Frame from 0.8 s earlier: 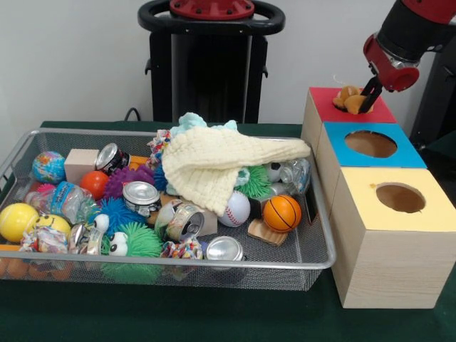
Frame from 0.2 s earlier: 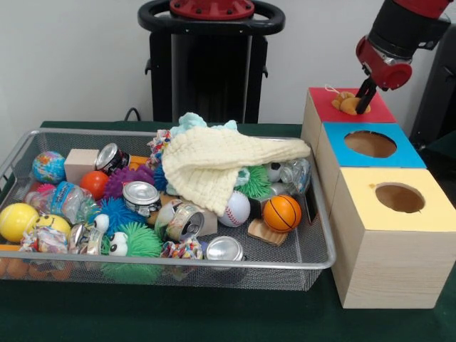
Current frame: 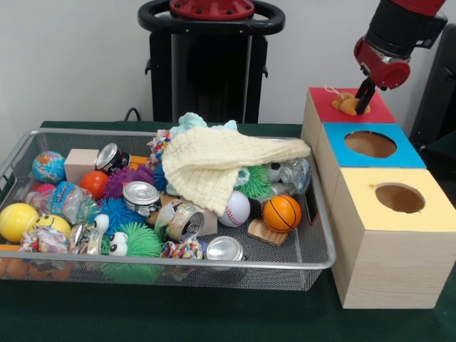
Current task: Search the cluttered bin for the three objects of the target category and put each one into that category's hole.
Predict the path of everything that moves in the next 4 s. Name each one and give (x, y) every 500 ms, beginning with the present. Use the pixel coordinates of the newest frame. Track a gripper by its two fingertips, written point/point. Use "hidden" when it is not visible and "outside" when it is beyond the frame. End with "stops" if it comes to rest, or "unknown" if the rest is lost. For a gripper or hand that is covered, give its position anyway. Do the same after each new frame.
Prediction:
gripper: (351, 107)/(351, 107) (349, 108)/(349, 108) (347, 109)/(347, 109) stops

